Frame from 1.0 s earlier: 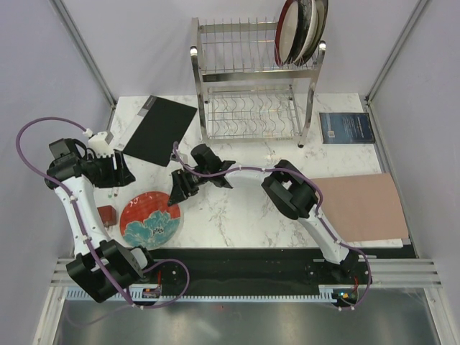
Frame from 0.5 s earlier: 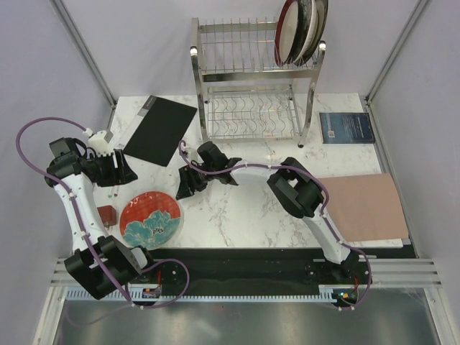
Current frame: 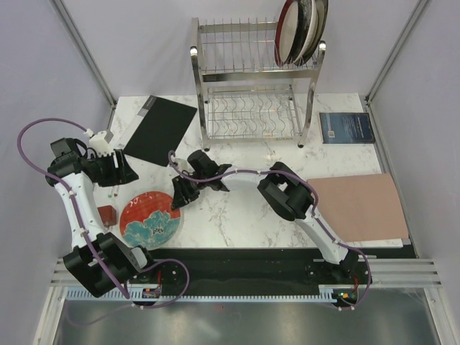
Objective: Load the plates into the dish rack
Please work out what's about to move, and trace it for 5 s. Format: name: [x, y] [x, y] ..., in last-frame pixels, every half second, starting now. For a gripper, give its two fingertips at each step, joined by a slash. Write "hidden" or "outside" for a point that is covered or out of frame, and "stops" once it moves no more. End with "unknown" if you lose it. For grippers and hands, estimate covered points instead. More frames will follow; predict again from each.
red plate with teal flower: [150, 220] [172, 217] [211, 197] [214, 197] [214, 196] [217, 196] [218, 196] [218, 196] [217, 196] [227, 157] [238, 85]
robot's left gripper: [123, 178]/[137, 176] [139, 183]/[151, 179] [178, 183]/[187, 180] [188, 188]/[194, 186] [192, 191]/[192, 191] [194, 191]/[194, 191] [197, 190]/[197, 190] [198, 189]/[198, 189] [196, 189]/[201, 187] [153, 140]/[164, 140] [152, 139]/[162, 136]
robot's right gripper: [173, 209]/[177, 206] [203, 202]/[203, 202] [238, 191]/[238, 191] [240, 190]/[240, 190] [235, 187]/[240, 186] [232, 190]/[237, 190] [232, 189]/[237, 192] [231, 189]/[237, 192] [234, 193]/[234, 193] [252, 156]/[252, 156] [262, 92]/[262, 92]

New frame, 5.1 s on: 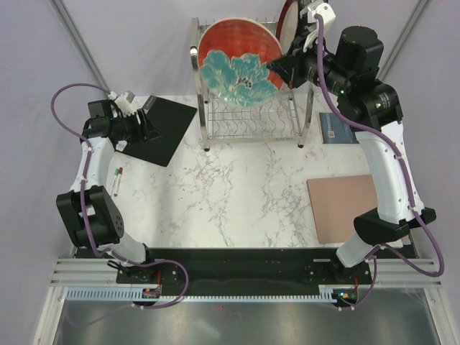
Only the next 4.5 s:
red plate with teal flower: [241, 63] [263, 10] [282, 11] [279, 17] [276, 23] [275, 26] hidden hidden [280, 31] [280, 31]
robot's left gripper: [151, 136]/[161, 134] [151, 137]/[163, 136] [157, 136]/[168, 135] [158, 138]/[169, 136] [159, 141]/[170, 139] [160, 141]/[170, 140] [160, 142]/[171, 140] [159, 139]/[171, 137] [148, 123]/[169, 125] unknown
robot's right gripper: [272, 61]/[272, 61] [285, 14]/[285, 14] [300, 17]/[300, 17] [291, 30]/[291, 30] [287, 38]/[287, 38] [289, 37]/[289, 37] [287, 26]/[297, 27] [299, 10]/[317, 12] [309, 66]/[347, 57] unknown

